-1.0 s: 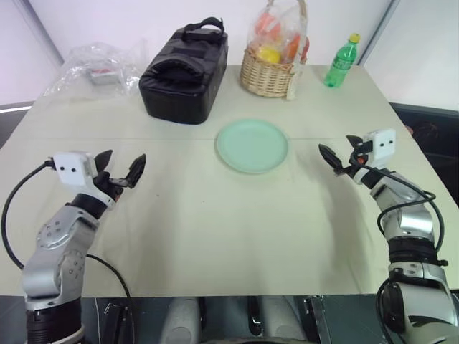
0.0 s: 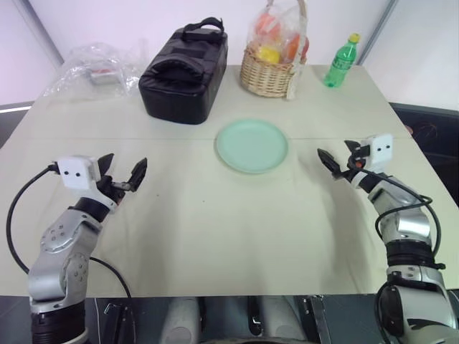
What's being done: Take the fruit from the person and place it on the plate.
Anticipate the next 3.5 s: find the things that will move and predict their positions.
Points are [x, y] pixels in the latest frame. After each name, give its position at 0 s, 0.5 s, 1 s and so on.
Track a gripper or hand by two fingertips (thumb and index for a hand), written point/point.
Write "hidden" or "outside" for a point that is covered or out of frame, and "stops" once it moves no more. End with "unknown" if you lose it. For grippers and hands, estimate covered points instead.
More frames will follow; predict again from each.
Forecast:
yellow banana: hidden hidden hidden [328, 56] [331, 52] [339, 56] [337, 53] [271, 113]
left gripper: [113, 153]/[146, 158] [126, 142]/[157, 154] [141, 129]/[169, 149] [157, 115]/[182, 144] [156, 97]/[184, 123] [151, 106]/[180, 129] [151, 102]/[181, 126] [150, 134]/[177, 156]
right gripper: [318, 149]/[345, 140] [318, 147]/[345, 140] [319, 145]/[346, 139] [320, 143]/[347, 138] [321, 82]/[348, 83] [306, 74]/[332, 74] [311, 67]/[326, 67] [262, 138]/[269, 129]
person's hand: outside outside outside [363, 19]/[361, 27] [370, 16]/[366, 24] [377, 16]/[372, 23] [377, 12]/[373, 20] outside

